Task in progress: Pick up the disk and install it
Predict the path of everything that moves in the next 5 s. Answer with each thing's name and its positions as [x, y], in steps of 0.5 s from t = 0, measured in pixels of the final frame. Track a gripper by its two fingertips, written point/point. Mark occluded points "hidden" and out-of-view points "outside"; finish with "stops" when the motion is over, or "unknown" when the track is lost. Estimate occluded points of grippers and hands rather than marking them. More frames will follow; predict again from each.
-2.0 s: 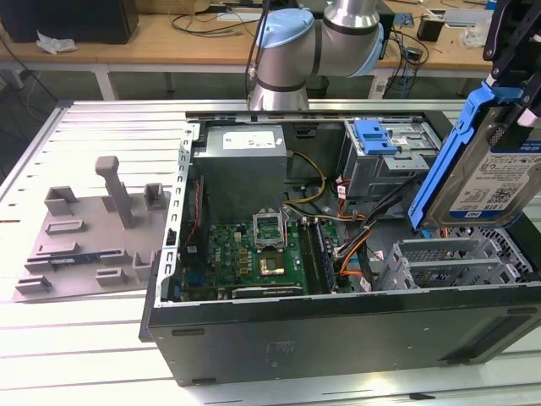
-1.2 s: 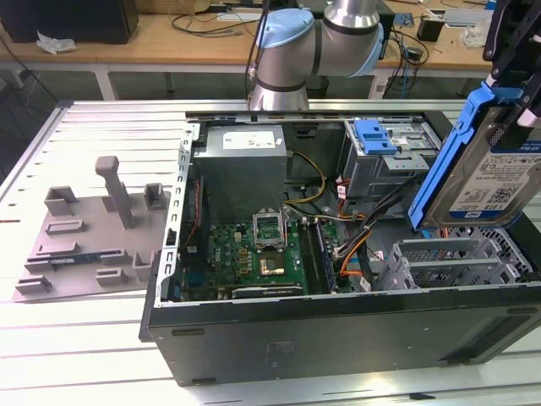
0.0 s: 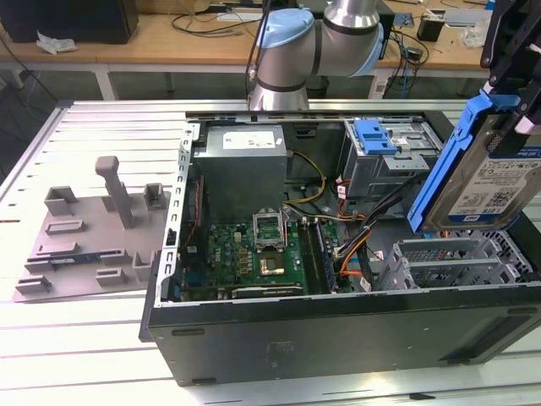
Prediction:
hard drive in blue caddy: [495, 165] [494, 167] [492, 170] [491, 172] [491, 173] [490, 174] [490, 175] [490, 177] [490, 178] stops
gripper: [482, 129]/[498, 148] [480, 132]/[496, 151] [478, 136]/[494, 155] [477, 138]/[492, 157] [476, 140]/[491, 159] [475, 141]/[491, 160] [475, 142]/[490, 161] [475, 143]/[491, 163] [474, 145]/[490, 164] [473, 147]/[489, 166] [473, 149]/[488, 169]

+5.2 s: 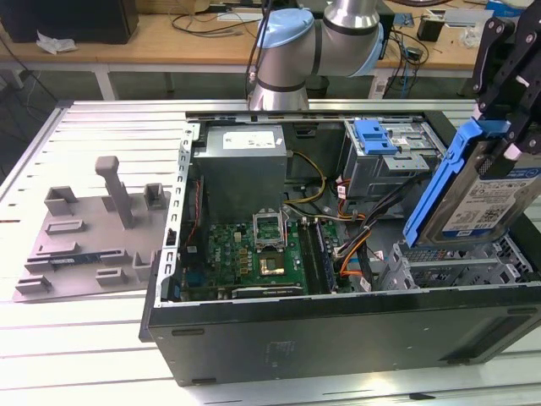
hard drive in blue caddy: [489, 184] [489, 186] [489, 188] [489, 189] [488, 190] [487, 191] [487, 191] [486, 193] [486, 194] stops
gripper: [472, 151]/[488, 170] [472, 154]/[488, 174] [472, 156]/[488, 176] [471, 159]/[487, 178] [471, 159]/[486, 179] [470, 159]/[486, 179] [470, 159]/[485, 179] [471, 160]/[486, 180] [470, 162]/[485, 182] stops

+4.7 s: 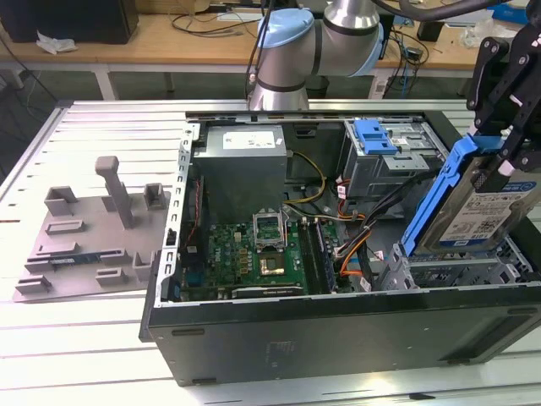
hard drive in blue caddy: [485, 196] [484, 199] [482, 201] [481, 203] [480, 206] [478, 209] [477, 212] [475, 214] [474, 216] [473, 219] [471, 221]
gripper: [469, 164]/[483, 184] [467, 166]/[482, 186] [466, 169]/[480, 188] [464, 171]/[478, 191] [463, 174]/[476, 194] [461, 177]/[474, 197] [459, 179]/[473, 199] [458, 182]/[471, 202] [456, 184]/[469, 204] [455, 187]/[468, 206] [453, 189]/[466, 209]

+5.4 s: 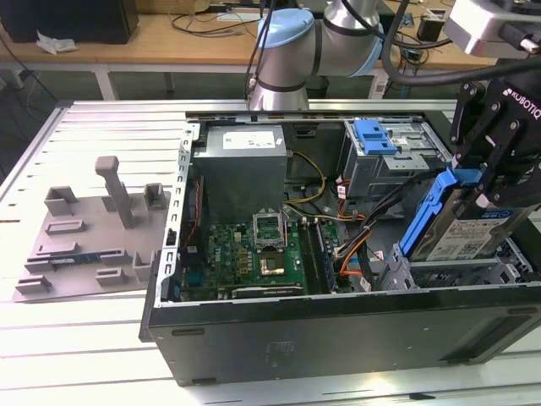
hard drive in blue caddy: [470, 223] [468, 226] [467, 228] [465, 230] [463, 233] [454, 246] [431, 274] [427, 280] stops
gripper: [452, 192]/[464, 211] [450, 194]/[462, 214] [449, 196]/[461, 216] [448, 199]/[459, 218] [446, 201]/[458, 220] [445, 203]/[456, 223] [443, 198]/[460, 227] [442, 198]/[460, 228] [442, 198]/[460, 228] [442, 198]/[460, 228] [438, 192]/[456, 218]

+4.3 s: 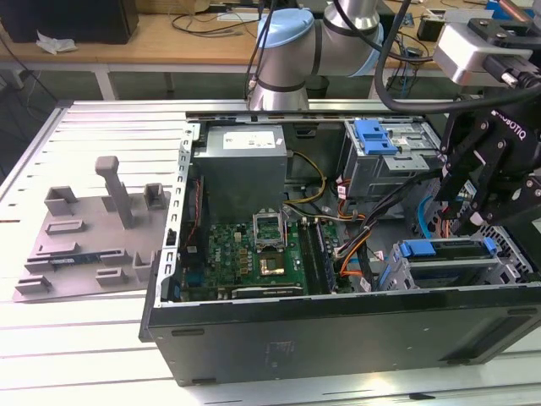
gripper: [442, 198]/[460, 228] [440, 196]/[458, 223] [437, 189]/[455, 215] [434, 184]/[453, 205] [435, 184]/[456, 201] [440, 187]/[463, 201] [445, 191]/[472, 203] [448, 192]/[477, 201] [452, 191]/[483, 197] [473, 189]/[508, 192] [497, 187]/[535, 190]

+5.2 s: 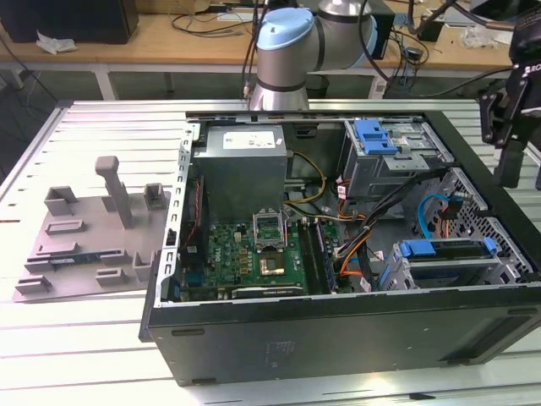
gripper: [504, 186]/outside [503, 173]/[539, 173] [489, 159]/[522, 158] [482, 157]/[511, 157] [477, 161]/[506, 161] [478, 161]/[507, 162] [476, 162]/[503, 163] [471, 161]/[496, 162] [473, 162]/[496, 163] [478, 163]/[500, 165] [477, 167]/[497, 168]

